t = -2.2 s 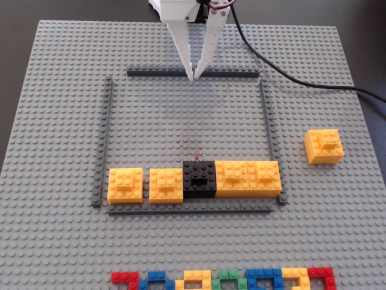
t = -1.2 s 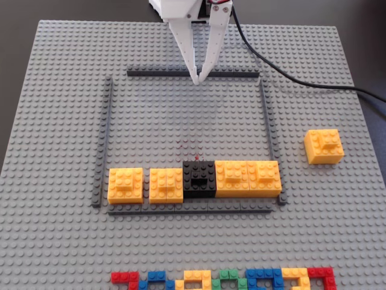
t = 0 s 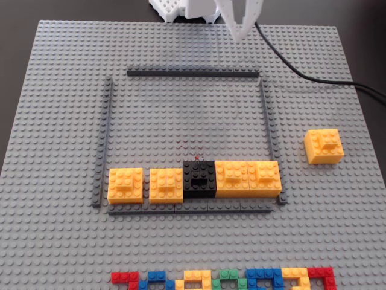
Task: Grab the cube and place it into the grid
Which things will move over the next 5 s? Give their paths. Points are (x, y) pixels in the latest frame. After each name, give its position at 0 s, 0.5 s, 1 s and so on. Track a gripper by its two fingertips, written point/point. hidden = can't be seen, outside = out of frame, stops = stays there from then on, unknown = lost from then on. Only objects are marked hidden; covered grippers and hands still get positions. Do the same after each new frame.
white robot gripper: (236, 40)/(241, 37) (284, 42)/(289, 39) (326, 78)/(332, 73) (332, 115)/(347, 111) (323, 129)/(366, 123) (313, 134)/(363, 128) (315, 138)/(366, 132) (320, 139)/(367, 133) (321, 140)/(360, 135) (320, 142)/(348, 138) (319, 139)/(341, 136)

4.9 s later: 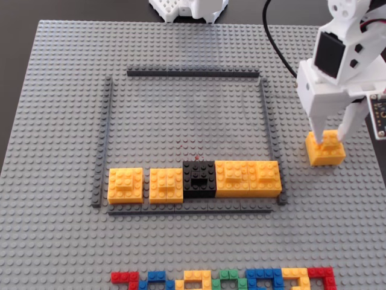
yellow brick cube: (325, 147) (326, 131) (327, 114) (292, 113) (257, 111) (255, 121) (256, 132) (249, 140) (256, 141) (257, 144) (259, 149)
white robot gripper: (319, 143)/(340, 140) (319, 125)/(342, 122) (320, 108)/(344, 104) (284, 106)/(308, 102) (249, 104)/(271, 101) (247, 114)/(269, 111) (247, 126)/(268, 124) (240, 134)/(262, 132) (249, 136)/(270, 133) (249, 140)/(270, 137) (250, 145)/(272, 143)

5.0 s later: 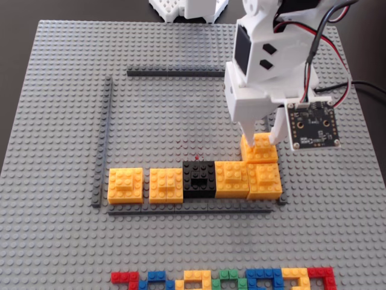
white robot gripper: (250, 145)/(272, 143) (250, 146)/(279, 144) (249, 148)/(300, 143) (249, 148)/(305, 141) (247, 136)/(309, 126) (237, 81)/(263, 77) (217, 30)/(223, 27) (208, 11)/(213, 9) (205, 28)/(209, 26) (201, 55)/(206, 53) (202, 76)/(207, 73)

